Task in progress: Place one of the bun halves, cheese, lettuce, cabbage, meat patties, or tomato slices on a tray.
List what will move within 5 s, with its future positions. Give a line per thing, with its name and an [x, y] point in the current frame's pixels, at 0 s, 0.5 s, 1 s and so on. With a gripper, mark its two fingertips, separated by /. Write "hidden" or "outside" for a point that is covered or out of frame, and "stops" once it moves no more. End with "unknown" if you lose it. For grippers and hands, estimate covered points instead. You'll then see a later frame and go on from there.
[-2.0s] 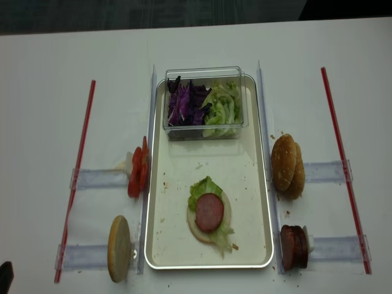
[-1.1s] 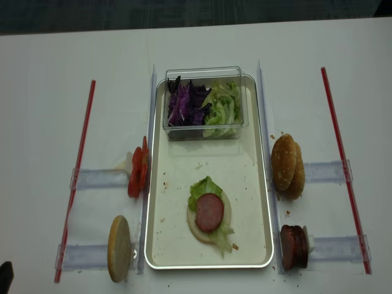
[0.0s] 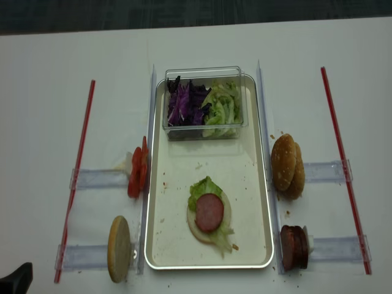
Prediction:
black robot gripper: [28, 263]/[31, 264] [7, 244]/[30, 238] [21, 148]/[55, 143] [44, 85]/[78, 82] [65, 61]/[95, 58] [80, 64]/[110, 61] [130, 78]/[159, 79] [146, 88]/[173, 88] [161, 99]/[186, 98] [176, 108]/[197, 106] [183, 106]/[188, 105]

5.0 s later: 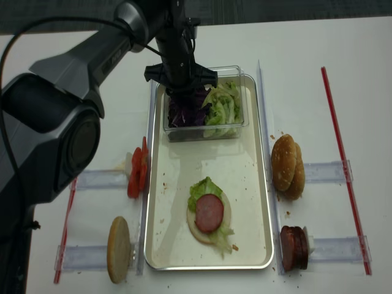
purple cabbage strips: [186, 105] [187, 103] [187, 100] [187, 97] [190, 106] [197, 127] [211, 184] [200, 223] [204, 220] stops
black robot gripper: [183, 106]/[187, 105] [184, 103]/[189, 102] [185, 97]/[189, 97] [185, 92]/[190, 92] [189, 101]/[193, 100] [197, 123]/[201, 123] [210, 180]/[215, 180] [200, 217]/[205, 218] [203, 212]/[208, 214] stops

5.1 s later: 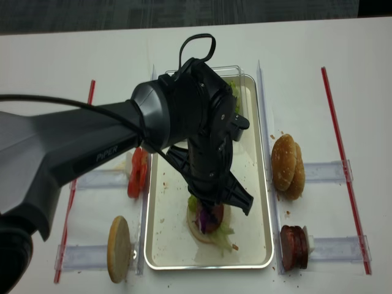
black robot gripper: [205, 210]/[210, 212] [199, 206]/[218, 214] [192, 202]/[225, 217] [195, 196]/[227, 212] [202, 178]/[233, 196] [193, 151]/[224, 166] [160, 121]/[191, 131] [128, 99]/[159, 104] [102, 107]/[133, 110] [75, 115]/[107, 116] [41, 157]/[74, 158]

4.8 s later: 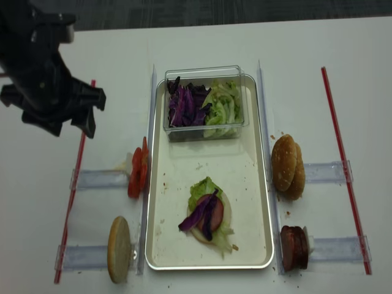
black robot gripper: [57, 135]/[91, 137] [17, 190]/[48, 190] outside outside outside outside [29, 274]/[32, 275] [30, 270]/[33, 271] stops

